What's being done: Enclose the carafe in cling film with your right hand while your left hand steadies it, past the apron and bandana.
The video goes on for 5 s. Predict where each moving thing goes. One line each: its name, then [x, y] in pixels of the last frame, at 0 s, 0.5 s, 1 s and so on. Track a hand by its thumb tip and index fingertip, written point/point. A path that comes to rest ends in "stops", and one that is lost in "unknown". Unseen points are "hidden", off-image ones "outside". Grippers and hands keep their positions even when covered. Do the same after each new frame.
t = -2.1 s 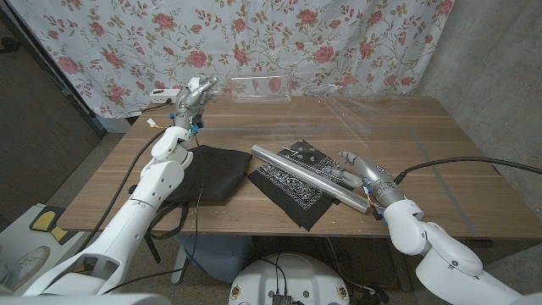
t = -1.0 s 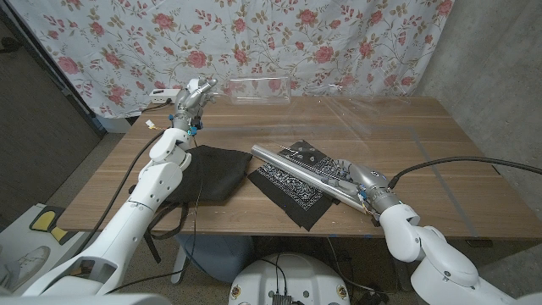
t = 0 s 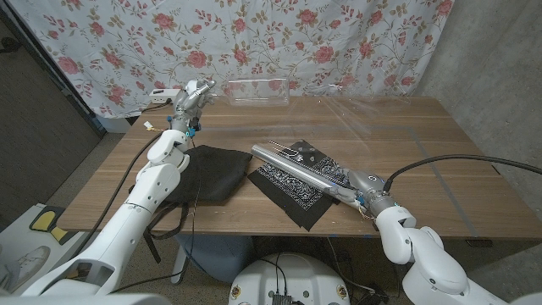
black paisley bandana: [301, 182] [301, 182] [303, 183] [304, 183] [306, 182] [309, 176] stops
right robot hand: [329, 191]/[338, 171] [332, 194]/[339, 175] [335, 196]/[341, 176] [340, 197]/[342, 173] [344, 196]/[343, 171] [342, 194]/[342, 173] [341, 194]/[341, 174] [341, 196]/[341, 173] [341, 199]/[342, 173] [341, 198]/[337, 168] [339, 190]/[326, 163]

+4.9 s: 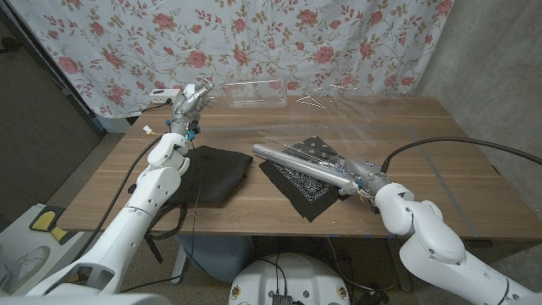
clear plastic carafe: [250, 93] [250, 93] [250, 93] [250, 93] [249, 93] [248, 91] [246, 89] [246, 84] [248, 80] [251, 78] [255, 80]
roll of cling film: [307, 169] [308, 159] [309, 154] [314, 151] [322, 147] [329, 140] [334, 132] [337, 122] [345, 114] [352, 104] [353, 102]
left robot hand: [212, 86]/[208, 95] [212, 86]/[208, 95] [213, 86]/[209, 95] [212, 86]/[208, 95] [211, 85]/[207, 95] [209, 84]/[206, 94] [208, 83]/[206, 93] [207, 80]/[206, 90] [207, 76]/[209, 87] [210, 75]/[213, 86] [214, 77]/[217, 87]
right robot hand: [340, 191]/[324, 164] [335, 184]/[332, 159] [330, 178]/[336, 159] [330, 174]/[341, 156] [339, 168]/[350, 154] [346, 162]/[357, 148] [350, 153]/[361, 139] [354, 144]/[366, 130] [361, 136]/[373, 121] [368, 126]/[382, 112] [369, 123]/[384, 109]

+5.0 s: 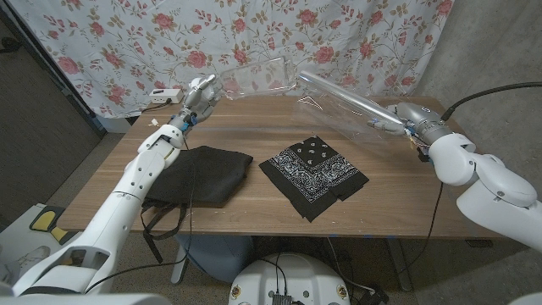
clear plastic carafe: [255, 80] [261, 82] [267, 85] [275, 89] [283, 94] [290, 98] [296, 102] [301, 105] [304, 111] [308, 117] [308, 120]
roll of cling film: [353, 102] [354, 92] [351, 82] [345, 73] [337, 69] [332, 64] [324, 65] [315, 67] [314, 69] [313, 72] [312, 77]
left robot hand: [214, 77]/[217, 87] [221, 77]/[223, 87] [229, 78]/[229, 88] [236, 80]/[237, 89] [245, 83]/[245, 92] [252, 86]/[252, 94] [258, 87]/[257, 96] [265, 88]/[263, 97] [269, 94]/[267, 102] [274, 99]/[271, 107] [275, 104]/[272, 110]
right robot hand: [369, 123]/[384, 109] [369, 112]/[385, 98] [368, 101]/[384, 86] [363, 93]/[380, 79] [355, 89]/[373, 73] [352, 84]/[368, 68] [346, 83]/[362, 67] [338, 86]/[355, 68] [338, 88]/[355, 70] [338, 90]/[355, 72] [336, 95]/[353, 76]

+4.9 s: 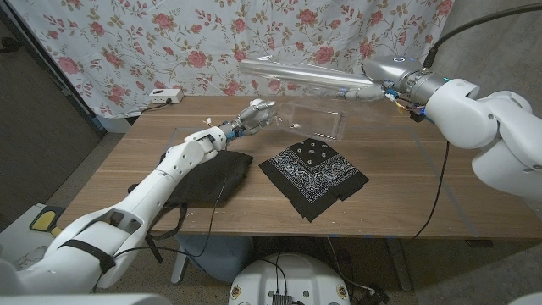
roll of cling film: [313, 76] [311, 82] [307, 86] [306, 91] [306, 96] [304, 102] [304, 108] [305, 115] [307, 119] [310, 120] [311, 123]
right robot hand: [337, 94]/[354, 75] [334, 99]/[352, 80] [331, 104]/[349, 86] [329, 109]/[347, 90] [329, 114]/[346, 94] [327, 118]/[344, 99] [326, 123]/[343, 103] [327, 128]/[342, 108] [329, 130]/[344, 110] [332, 131]/[346, 111] [334, 133]/[348, 113]

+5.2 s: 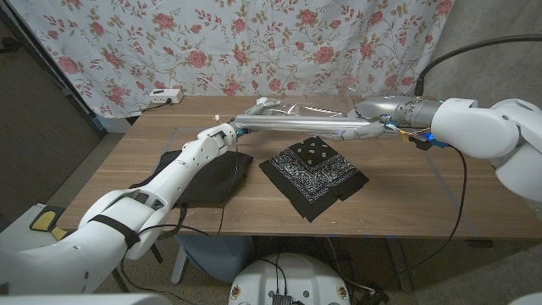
roll of cling film: [312, 125] [314, 128] [316, 135] [316, 142] [317, 144] [321, 145] [324, 149] [325, 149] [325, 151] stops
right robot hand: [334, 135]/[349, 114] [335, 138]/[351, 118] [339, 143]/[353, 123] [338, 150]/[352, 128] [338, 153]/[352, 131] [341, 152]/[355, 131] [342, 157]/[356, 136] [344, 158]/[358, 136] [344, 160]/[358, 138] stops

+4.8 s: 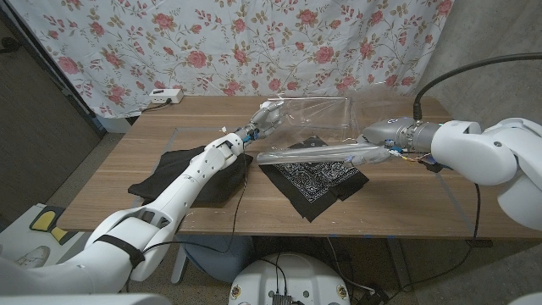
clear plastic carafe: [315, 114] [317, 111] [318, 106] [320, 103] [318, 104] [317, 103] [318, 101] [318, 102] [319, 104] stops
roll of cling film: [326, 153] [328, 155] [330, 158] [333, 158] [334, 157] [335, 155] [336, 152] [339, 148] [341, 146] [344, 143] [347, 140]
right robot hand: [344, 163]/[358, 141] [346, 164]/[360, 142] [351, 165]/[362, 145] [352, 166]/[365, 146] [354, 164]/[367, 144] [355, 163]/[367, 142] [355, 161]/[368, 139] [358, 159]/[371, 137] [360, 156]/[373, 134] [363, 153]/[376, 131] [366, 149]/[378, 128]

